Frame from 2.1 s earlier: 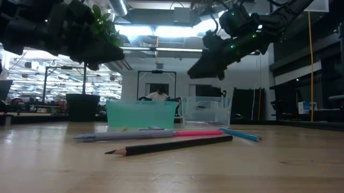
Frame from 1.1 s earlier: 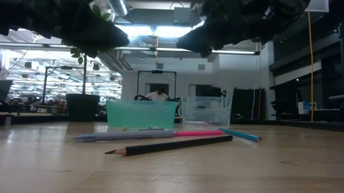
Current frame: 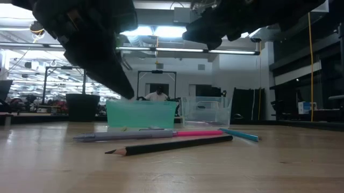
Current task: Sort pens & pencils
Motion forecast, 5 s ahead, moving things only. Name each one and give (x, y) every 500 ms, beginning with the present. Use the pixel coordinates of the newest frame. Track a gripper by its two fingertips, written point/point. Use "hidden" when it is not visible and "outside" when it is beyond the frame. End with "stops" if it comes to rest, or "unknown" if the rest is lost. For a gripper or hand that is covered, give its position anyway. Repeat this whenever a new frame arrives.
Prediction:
gray pen: (125, 136) (127, 135) (126, 135) (126, 135) (134, 63) (128, 32) (129, 27) (139, 27) (168, 33) (170, 33) (170, 36)
robot's left gripper: (132, 101)/(131, 98) (133, 144)/(133, 144) (126, 153)/(126, 154) (129, 145)/(128, 145) (139, 60)/(139, 60) (126, 28)/(125, 27) (131, 28)/(130, 27) (140, 30)/(140, 29) (170, 33)/(170, 32) (172, 34)/(172, 33) (173, 37)/(172, 36)
robot's right gripper: (187, 30)/(182, 37) (187, 30)/(182, 37) (187, 30)/(182, 37) (187, 30)/(183, 37) (188, 34)/(184, 40) (188, 31)/(183, 38) (179, 18)/(178, 22) (179, 21)/(178, 27) (180, 16)/(178, 22) (180, 16)/(178, 22) (176, 16)/(175, 22)

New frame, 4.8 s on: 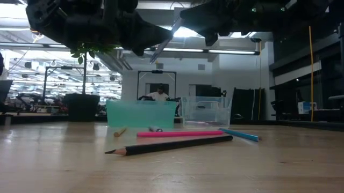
gray pen: (170, 35) (170, 37) (169, 38) (175, 39) (201, 43) (218, 48) (217, 59) (213, 71) (213, 78) (210, 91) (209, 101)
robot's left gripper: (173, 37)/(172, 36) (172, 39)/(172, 38) (172, 40)/(171, 36) (162, 58)/(159, 52) (146, 61)/(142, 55) (148, 63)/(146, 58) stops
robot's right gripper: (180, 15)/(178, 21) (171, 20)/(171, 22) (171, 21)/(171, 23) (177, 23)/(177, 25) (201, 34)/(201, 35) (216, 44)/(217, 45) (216, 49)/(217, 50) (209, 64)/(210, 64) (206, 70)/(207, 71) (204, 85)/(205, 85) (204, 95)/(205, 95)

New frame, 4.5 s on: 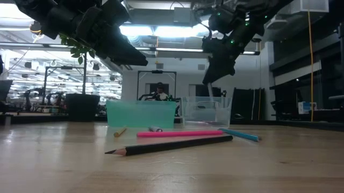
gray pen: (210, 91) (209, 101) (207, 112) (206, 123) stops
robot's left gripper: (148, 64)/(145, 60) (148, 64)/(145, 60) (148, 64)/(145, 60) (146, 66)/(144, 63) (149, 65)/(146, 63) (150, 69)/(147, 69) (154, 99)/(147, 102) (153, 123)/(142, 127) (159, 118)/(148, 123) (161, 118)/(150, 122) (161, 132)/(149, 137)
robot's right gripper: (204, 85)/(205, 85) (204, 95)/(205, 95) (202, 94)/(204, 96) (198, 89)/(199, 91) (185, 60)/(185, 62) (198, 48)/(196, 51) (213, 40)/(209, 44) stops

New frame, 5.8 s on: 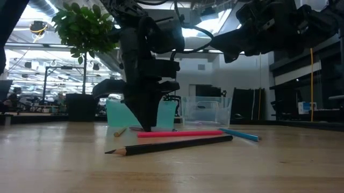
pale purple pen: (153, 129) (162, 95) (163, 56) (163, 43) (168, 43) (174, 44) (181, 46) (180, 48) (180, 49) (184, 52) (192, 56)
robot's left gripper: (145, 141)/(143, 142) (166, 99)/(164, 99) (163, 53)/(162, 53) (165, 43)/(165, 43) (174, 47)/(174, 47) (181, 51)/(181, 51) (182, 50)/(182, 50) (181, 52)/(181, 51) (181, 52)/(181, 52) (181, 52)/(181, 49) (171, 55)/(170, 52)
robot's right gripper: (214, 40)/(210, 43) (214, 40)/(210, 44) (220, 39)/(215, 43) (217, 43)/(213, 47) (206, 43)/(203, 46) (194, 38)/(190, 43) (185, 33)/(181, 39) (178, 38)/(175, 42) (177, 41)/(176, 42) (177, 43)/(176, 44) (189, 46)/(188, 47)

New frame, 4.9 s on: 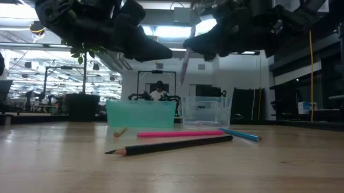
pale purple pen: (188, 55) (210, 61) (218, 69) (216, 72) (213, 79) (210, 88) (207, 104) (207, 110) (205, 122) stops
robot's left gripper: (172, 55)/(172, 53) (167, 66)/(168, 64) (169, 63)/(169, 61) (169, 63)/(169, 61) (169, 61)/(169, 59) (171, 58)/(170, 55) (171, 57)/(170, 55) (171, 56)/(170, 54) (169, 60)/(168, 58) (171, 41)/(170, 38) (131, 33)/(129, 29)
robot's right gripper: (185, 45)/(184, 46) (207, 51)/(207, 52) (215, 59)/(215, 60) (214, 58)/(215, 58) (206, 61)/(207, 62) (203, 81)/(204, 82) (198, 97)/(199, 98) (198, 98)/(200, 101) (192, 90)/(194, 95) (198, 57)/(199, 62) (213, 46)/(211, 53)

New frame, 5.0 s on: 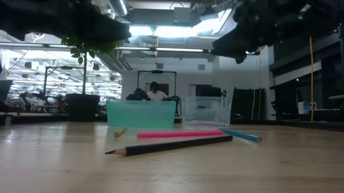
yellow pencil: (121, 132) (121, 132) (121, 132) (121, 132) (121, 132) (119, 132) (120, 131) (123, 128) (125, 123) (130, 88) (134, 62)
robot's left gripper: (131, 33)/(129, 29) (124, 51)/(120, 47) (125, 79)/(116, 82) (125, 113)/(111, 118) (128, 129)/(115, 132) (120, 136)/(107, 138) (113, 138)/(108, 139) (114, 139)/(112, 139) (120, 124)/(119, 124) (128, 90)/(127, 89) (133, 64)/(132, 64)
robot's right gripper: (213, 46)/(211, 53) (221, 50)/(218, 57) (221, 48)/(218, 56) (221, 49)/(218, 56) (223, 57)/(220, 62) (224, 53)/(221, 59) (224, 51)/(220, 57) (223, 49)/(220, 56) (225, 47)/(220, 54) stops

